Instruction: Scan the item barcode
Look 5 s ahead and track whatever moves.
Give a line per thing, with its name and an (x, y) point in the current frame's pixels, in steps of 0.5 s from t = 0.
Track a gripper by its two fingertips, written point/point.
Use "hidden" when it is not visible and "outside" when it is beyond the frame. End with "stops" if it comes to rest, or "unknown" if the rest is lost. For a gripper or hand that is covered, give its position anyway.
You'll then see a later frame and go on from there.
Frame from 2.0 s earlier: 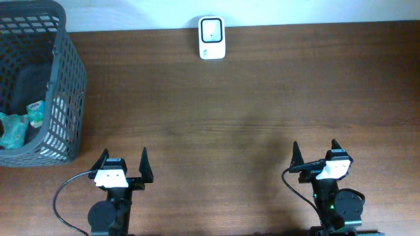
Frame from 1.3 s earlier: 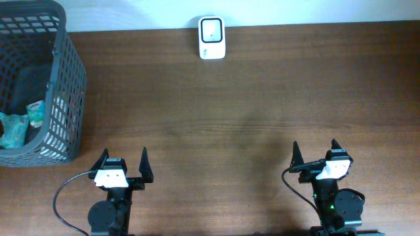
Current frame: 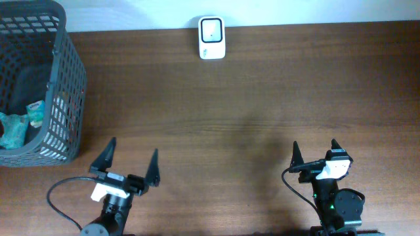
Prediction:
small teal tissue pack: (37, 113) (37, 113) (37, 113) (37, 113) (37, 113) (37, 113) (37, 113) (37, 113) hidden (8, 51) (122, 11)
left gripper: (115, 137)/(157, 148) (25, 73)/(112, 84) outside outside outside outside (22, 99)/(39, 95) (28, 104)/(44, 100) (28, 110)/(45, 107) (2, 52)/(16, 45) (115, 18)/(119, 3)

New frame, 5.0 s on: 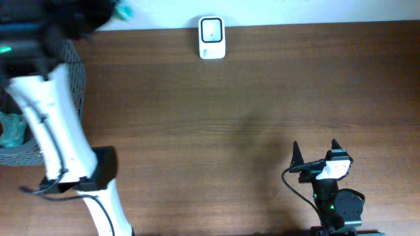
small teal tissue pack: (122, 11) (223, 80) (224, 97) stops
white tube with gold cap: hidden hidden hidden hidden hidden hidden hidden hidden (16, 64) (63, 29) (175, 59)
left gripper: (115, 18)/(119, 3) (215, 78)/(236, 77) (213, 98)/(234, 92) outside outside (18, 108)/(41, 98) (28, 119)/(45, 115) (31, 125)/(46, 119) (0, 52)/(5, 43) (42, 26)/(53, 7) (164, 48)/(166, 24)

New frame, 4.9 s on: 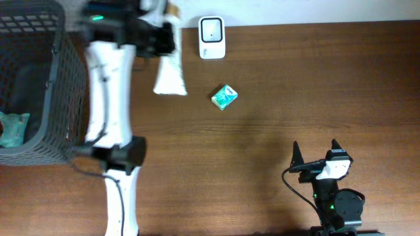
small teal tissue pack: (224, 97) (232, 98) (240, 99) (245, 99) stops
white tube with gold cap: (171, 54) (191, 80) (211, 106) (222, 122) stops
crumpled teal pouch: (12, 130) (12, 130) (12, 130) (12, 130) (12, 130) hidden hidden hidden (182, 71) (205, 117) (207, 117)
left gripper: (169, 51)/(171, 26) (145, 37)/(146, 17) (120, 23)/(122, 7) (65, 45)/(73, 33) (21, 115)/(37, 109) (18, 124)/(35, 120) (13, 131)/(33, 128) outside (182, 75)/(182, 51) (202, 114)/(217, 105) outside

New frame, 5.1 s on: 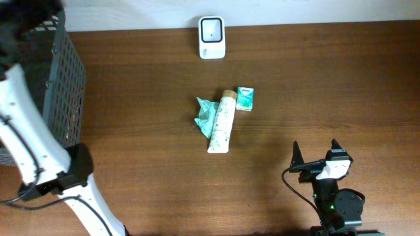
red snack bar: hidden hidden hidden hidden (102, 18) (154, 71) (187, 112) stops
left gripper: outside outside (31, 105)/(48, 100) (60, 71)/(71, 62) (89, 37)/(93, 23) (149, 75)/(160, 64) (177, 84)/(192, 79) (140, 71)/(155, 65) (132, 68)/(148, 63) stops
right gripper: (295, 141)/(333, 139) (295, 141)/(333, 139) (295, 141)/(333, 139) (295, 141)/(333, 139) (295, 141)/(333, 139) (295, 141)/(333, 139) (295, 141)/(333, 139) (290, 141)/(328, 134) (286, 115)/(325, 102) (250, 94)/(249, 84) (234, 117)/(238, 100)

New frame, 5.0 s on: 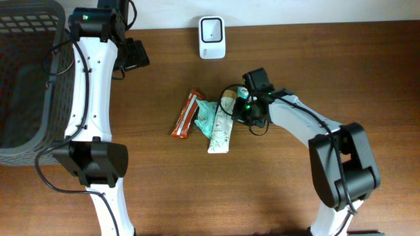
small teal tissue pack: (245, 99) hidden (245, 99) hidden hidden hidden (250, 103) (258, 105) hidden hidden hidden
crumpled teal pouch: (207, 117) (197, 117) stops
right gripper: (234, 117)/(238, 100) (224, 116)/(227, 99) (245, 92)/(248, 79) (236, 98)/(244, 90) (226, 105)/(240, 100) (234, 105)/(243, 99) (251, 104)/(252, 95) (260, 107)/(259, 95) (241, 86)/(242, 73) (214, 58)/(219, 46) (282, 64)/(286, 52)

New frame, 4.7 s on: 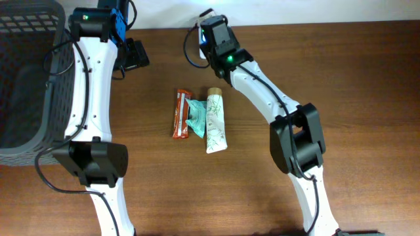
small teal tissue pack: hidden (388, 83) (400, 93) (411, 102) (411, 102) (411, 102) (411, 102) (411, 102) hidden hidden (408, 95)
white tube with gold cap: (216, 121) (216, 121) (216, 121) (216, 121) (220, 120) (229, 115) (224, 63) (255, 38) (369, 94) (404, 119) (408, 127)
right gripper: (203, 47)/(210, 35) (334, 75)/(337, 63) (334, 86)/(324, 73) (243, 97)/(243, 90) (208, 112)/(229, 111) (220, 110)/(237, 108) (219, 67)/(226, 59) (254, 38)/(255, 27) (376, 90)/(373, 79) (390, 91)/(379, 73) (336, 78)/(318, 57)

